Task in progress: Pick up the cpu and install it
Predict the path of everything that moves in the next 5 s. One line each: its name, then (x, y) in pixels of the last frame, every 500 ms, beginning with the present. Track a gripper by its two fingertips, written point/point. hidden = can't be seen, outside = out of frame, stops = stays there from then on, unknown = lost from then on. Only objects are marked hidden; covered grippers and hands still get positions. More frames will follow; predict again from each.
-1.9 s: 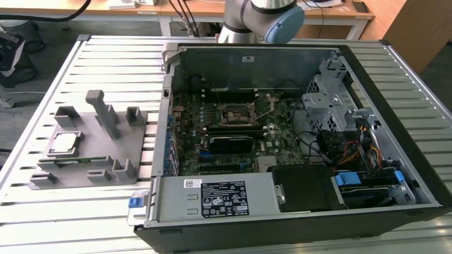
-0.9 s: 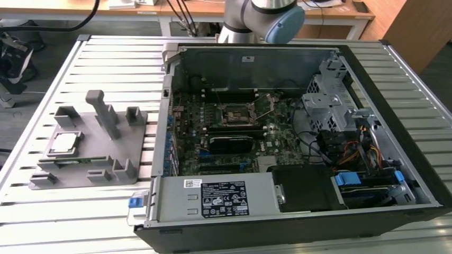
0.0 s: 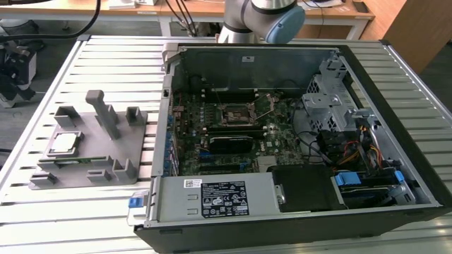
gripper: (37, 107)/(23, 107) (43, 108)/(20, 109) (50, 110)/(16, 111) (53, 113)/(19, 114) (55, 116)/(22, 117) (58, 119)/(25, 120) (59, 120)/(27, 122) (61, 122)/(28, 123) (62, 123)/(29, 124) (63, 124)/(31, 126) (64, 126)/(32, 127)

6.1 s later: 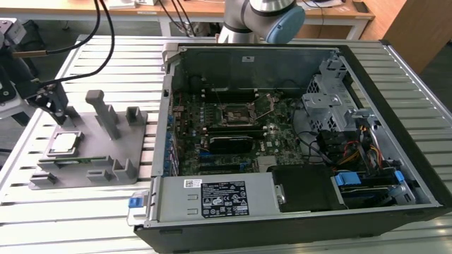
gripper: (67, 129)/(36, 130) (68, 131)/(37, 132) (69, 131)/(38, 133) (69, 132)/(39, 134) (70, 133)/(40, 135) (71, 135)/(41, 136) (72, 136)/(42, 137) (73, 137)/(43, 138) (74, 138)/(44, 139) (75, 139)/(46, 141) (76, 140)/(47, 142)

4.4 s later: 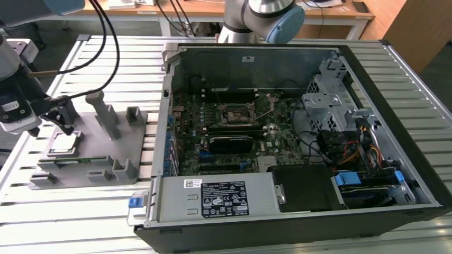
gripper: (74, 139)/(45, 140) (76, 140)/(47, 141) (77, 142)/(49, 143) (78, 143)/(50, 144) (79, 144)/(51, 146) (80, 146)/(53, 147) (81, 146)/(54, 147) (83, 146)/(55, 147) stops

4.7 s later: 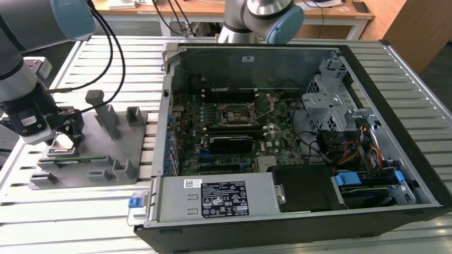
silver CPU chip: (64, 143) (64, 143) (64, 143) (62, 141) (60, 139) (58, 136) (56, 134) (53, 131) (51, 128) (49, 126) (48, 124)
gripper: (81, 147)/(58, 148) (81, 147)/(58, 148) (80, 147)/(59, 148) (79, 147)/(60, 148) (78, 146)/(58, 147) (76, 143)/(56, 144) (74, 140)/(53, 141) (71, 137)/(50, 138) (68, 134)/(47, 135) stops

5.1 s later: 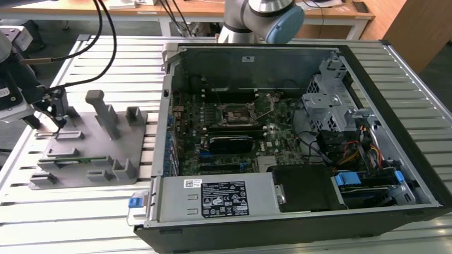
silver CPU chip: (48, 124) (47, 123) (46, 122) (44, 119) (40, 115) (36, 111) (33, 106) (29, 102) (24, 97) (19, 92) (14, 86)
gripper: (66, 132)/(45, 133) (66, 132)/(45, 132) (65, 130)/(43, 131) (63, 128)/(41, 128) (61, 124)/(39, 125) (58, 120)/(35, 121) (54, 115)/(30, 116) (50, 110)/(26, 111) (47, 106)/(22, 106) (43, 101)/(18, 102) (39, 96)/(14, 97)

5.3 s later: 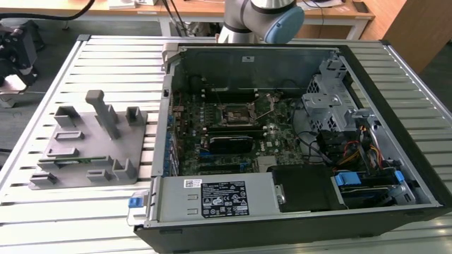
silver CPU chip: (11, 83) (9, 80) (7, 77) (5, 74) (5, 73) (8, 73) (15, 73) (24, 73) (33, 73) (42, 73) (48, 73)
gripper: (37, 93)/(11, 94) (34, 88)/(7, 89) (31, 85)/(4, 85) (31, 83)/(4, 84) (31, 83)/(4, 84) (34, 83)/(7, 84) (41, 83)/(14, 84) (49, 83)/(22, 84) (57, 83)/(31, 83) (65, 82)/(38, 83) (72, 82)/(45, 83)

